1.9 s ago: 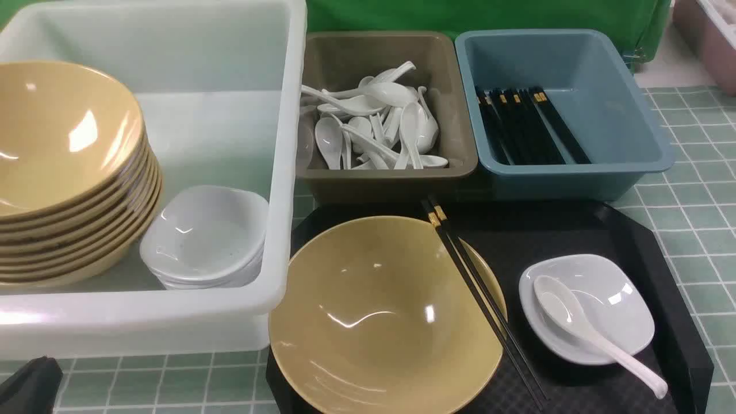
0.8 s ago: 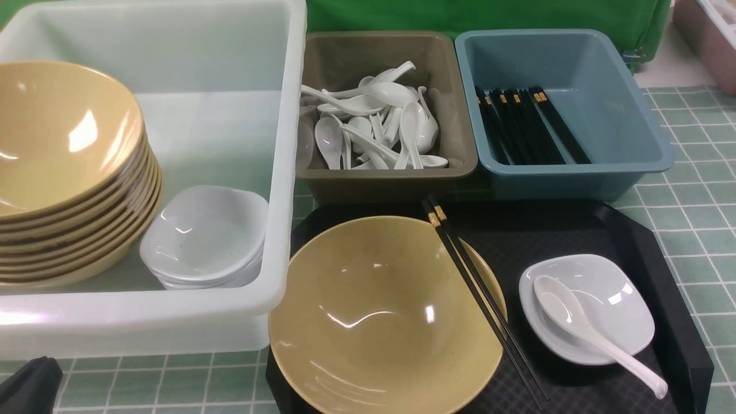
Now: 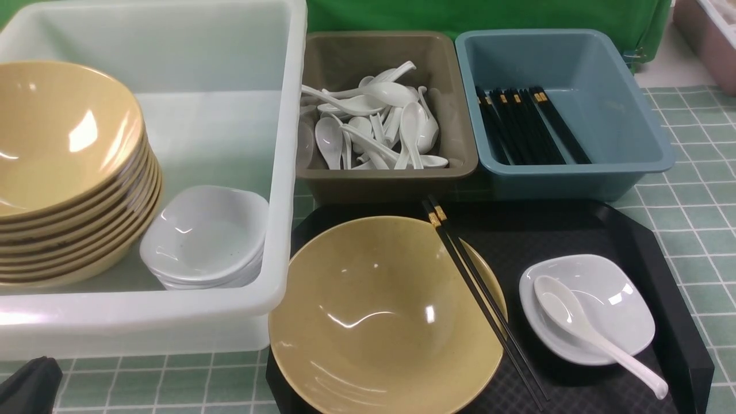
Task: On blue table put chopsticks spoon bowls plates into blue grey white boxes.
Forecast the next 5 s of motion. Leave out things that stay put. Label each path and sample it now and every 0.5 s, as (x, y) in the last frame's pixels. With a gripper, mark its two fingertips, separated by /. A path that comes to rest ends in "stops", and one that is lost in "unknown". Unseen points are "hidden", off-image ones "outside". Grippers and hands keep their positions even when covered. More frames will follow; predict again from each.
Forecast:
black chopstick with gold band: (482, 305) (482, 305) (482, 305) (482, 305) (482, 305) (482, 305) (478, 306) (473, 307) (462, 306) (420, 299) (407, 285)
black chopstick with gold band: (490, 299) (490, 299) (490, 299) (490, 299) (490, 299) (490, 299) (487, 299) (484, 300) (473, 310) (462, 326) (450, 303)
robot's left gripper: (47, 371)/(47, 371) (86, 353)/(86, 353) (95, 333)/(95, 333) (97, 251)/(97, 251) (164, 279)/(164, 279) (246, 277)/(246, 277) (244, 257)/(244, 257) (239, 252)/(239, 252) (236, 251)/(236, 251) (276, 213)/(276, 213) (246, 219)/(246, 219)
robot's right gripper: outside outside outside outside (666, 266)/(669, 263) (485, 261)/(498, 249) (452, 275)/(493, 247) (436, 298)/(474, 271) (449, 291)/(461, 282) (460, 219)/(463, 217) (426, 245)/(426, 239)

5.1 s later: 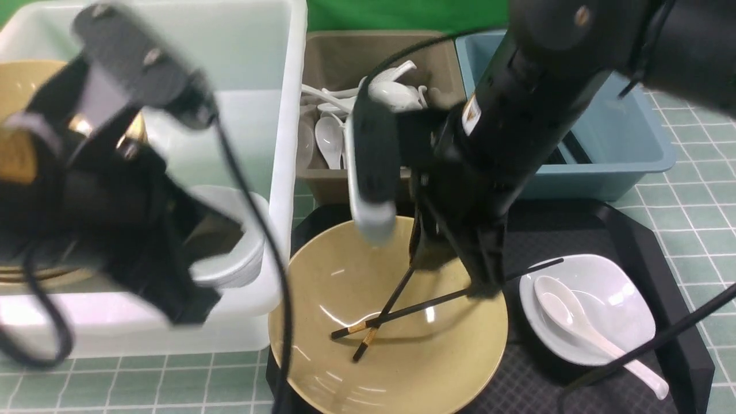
black chopstick with gold band: (405, 282) (405, 282) (407, 284) (432, 269) (475, 209) (566, 147) (553, 71) (530, 115) (522, 128) stops
black chopstick with gold band: (447, 298) (447, 298) (447, 298) (441, 262) (469, 204) (568, 143) (557, 70) (536, 112) (535, 124) stops
robot's left gripper: (229, 236)/(229, 236) (196, 311)/(196, 311) (196, 312)/(196, 312) (196, 313)/(196, 313) (209, 285)/(209, 285) (323, 185)/(323, 185) (335, 166)/(335, 166) (333, 156)/(333, 156) (351, 44)/(351, 44) (395, 158)/(395, 158) (447, 220)/(447, 220)
robot's right gripper: (423, 269)/(420, 256) (407, 332)/(382, 287) (415, 326)/(391, 289) (417, 293)/(413, 286) (450, 219)/(449, 211) (522, 139)/(526, 134) (523, 60)/(529, 59) (506, 107)/(515, 106) (522, 57)/(564, 47) (609, 209)/(653, 188) (564, 334)/(601, 304)

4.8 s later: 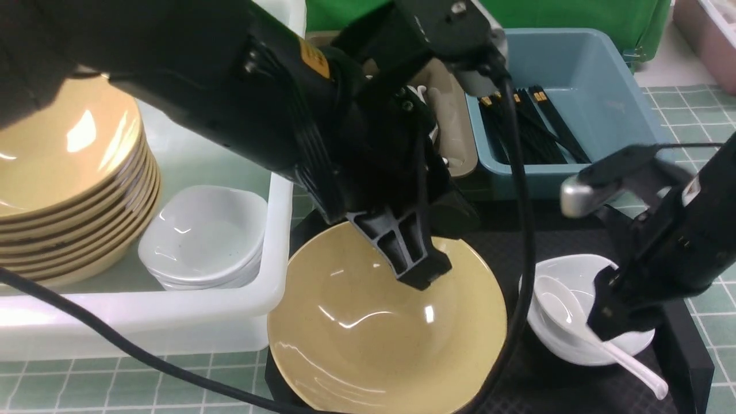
white soup spoon: (589, 330) (589, 330) (570, 287) (522, 179) (474, 71) (422, 71) (407, 95) (403, 101) (403, 101) (403, 101) hidden
large tan bowl: (388, 316) (388, 316) (388, 316) (388, 316) (388, 316) (388, 316) (388, 316) (388, 316) (388, 316) (433, 324) (376, 193)
robot's left gripper: (462, 220)/(462, 220) (396, 226)/(396, 226) (388, 219)/(388, 219) (342, 192)/(342, 192) (203, 210)/(203, 210) (201, 230)/(201, 230) (270, 169)/(270, 169) (346, 179)/(369, 205) (354, 213)/(376, 241) (376, 261)/(379, 264) (346, 139)/(347, 139)
robot's right gripper: (594, 330)/(633, 301) (566, 342)/(600, 314) (566, 350)/(592, 328) (571, 319)/(590, 302) (444, 89)/(465, 77) (387, 68)/(421, 53) (450, 46)/(461, 39) (562, 105)/(564, 103) (621, 130)/(624, 127) (621, 133)/(623, 130) (547, 107)/(549, 101)

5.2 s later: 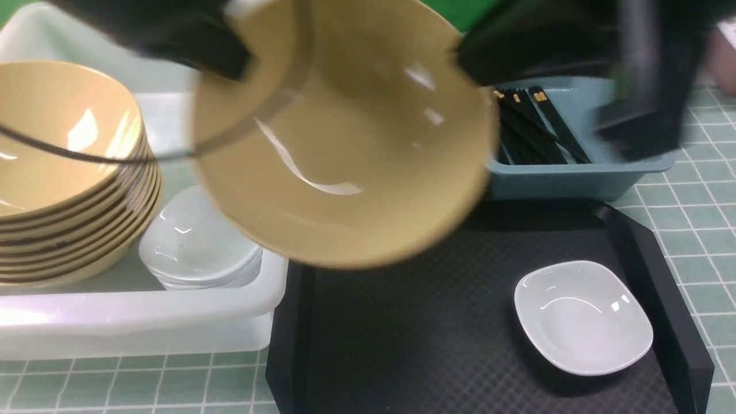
large tan bowl: (343, 127) (29, 83) (32, 130) stops
small white dish: (584, 317) (584, 317) (584, 317) (584, 317) (584, 317) (584, 317) (584, 317) (585, 323) (380, 179) (236, 150) (182, 192)
robot's left gripper: (238, 65)/(239, 65) outside outside outside (276, 98)/(331, 111) (484, 254)/(531, 283) (513, 297)/(552, 316) (545, 286)/(548, 288) (382, 83)/(384, 83) (145, 124)/(147, 125) (146, 158)/(147, 159)
robot's right gripper: (463, 71)/(464, 64) (284, 155)/(285, 147) (284, 156)/(285, 148) (333, 104)/(335, 96) (601, 115)/(605, 109) outside outside outside (672, 213)/(676, 206) (422, 169)/(425, 163) (362, 217)/(364, 210)

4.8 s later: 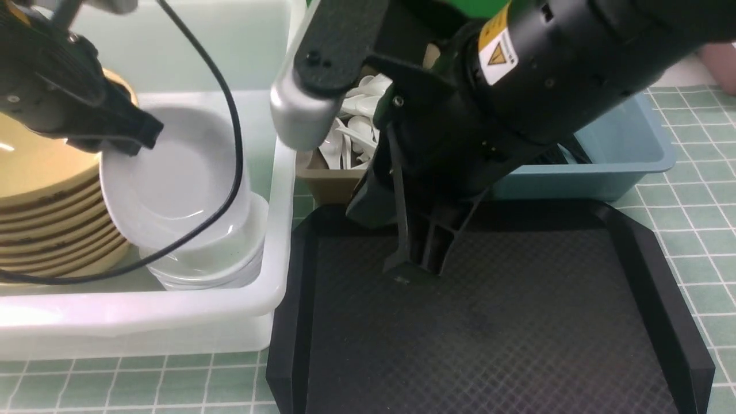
small white dish: (175, 179) (193, 211) (195, 217) (192, 219) (187, 224) (187, 224) (187, 224) (199, 226) (201, 238) stops
robot's left gripper: (132, 139)/(134, 140) (169, 179)/(170, 180) (176, 158)/(190, 165) (163, 117)/(192, 132) (93, 92)/(98, 94) (84, 207)/(85, 207) (109, 226)/(149, 230) (130, 236)/(157, 236) (143, 221)/(144, 221) (84, 185)/(86, 186) (42, 249)/(44, 249)
robot's right gripper: (361, 215)/(363, 209) (363, 219)/(365, 212) (366, 219)/(368, 212) (369, 222)/(371, 214) (369, 223)/(371, 214) (372, 226)/(374, 218) (371, 226)/(373, 217) (377, 233)/(380, 224) (378, 233)/(380, 223) (484, 176)/(488, 163) (648, 166)/(657, 151)

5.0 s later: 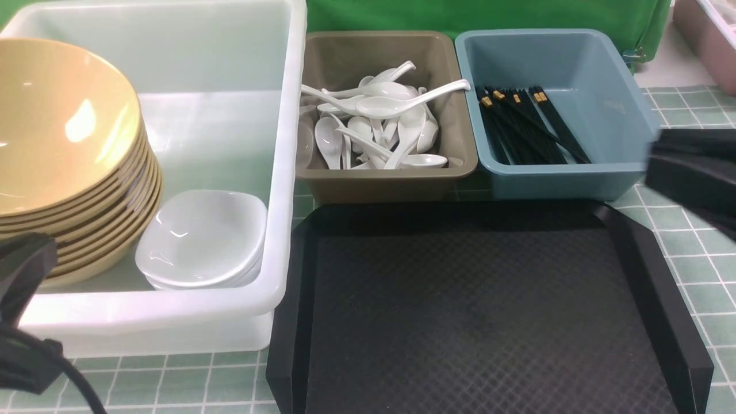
robot's left gripper: (42, 249)/(44, 249) (41, 252)/(43, 253) (41, 252)/(43, 253) (41, 252)/(43, 253) (41, 252)/(43, 253) (41, 252)/(43, 253) (41, 253)/(43, 254) (42, 254)/(44, 255) (41, 268)/(43, 268) (14, 351)/(16, 351) (27, 372)/(29, 372)
robot's right gripper: (648, 166)/(657, 151) (696, 146)/(706, 130) (691, 155)/(701, 140) outside outside outside stops

